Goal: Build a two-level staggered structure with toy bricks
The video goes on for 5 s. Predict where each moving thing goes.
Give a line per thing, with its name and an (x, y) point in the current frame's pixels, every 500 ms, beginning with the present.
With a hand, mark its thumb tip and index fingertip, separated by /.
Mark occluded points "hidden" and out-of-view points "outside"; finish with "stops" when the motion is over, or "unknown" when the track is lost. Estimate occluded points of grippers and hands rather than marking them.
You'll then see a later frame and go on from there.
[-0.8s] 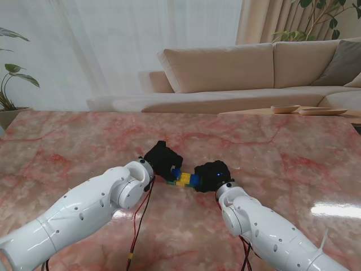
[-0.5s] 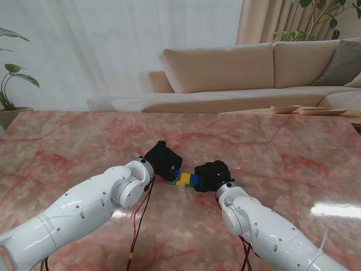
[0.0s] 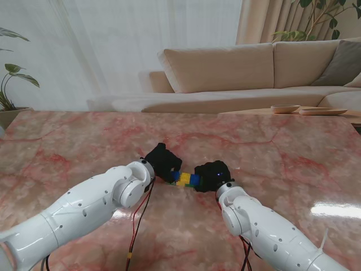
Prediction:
left robot hand: (173, 181)/(177, 171) (175, 182)/(179, 171) (177, 181)/(181, 170) (178, 179)/(184, 165) (173, 173)/(175, 167) (174, 176)/(175, 171) (177, 176)/(177, 172) (179, 176)/(178, 173) (181, 175)/(179, 172) (179, 175)/(179, 172) (176, 174)/(178, 165)

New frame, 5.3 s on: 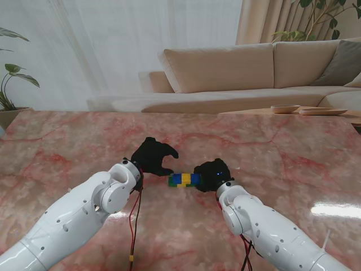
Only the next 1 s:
left robot hand: (172, 172)/(177, 158) (158, 173)/(161, 157) (142, 174)/(144, 156)
right robot hand: (197, 187)/(195, 172) (198, 181)/(198, 162) (200, 175)/(202, 152)

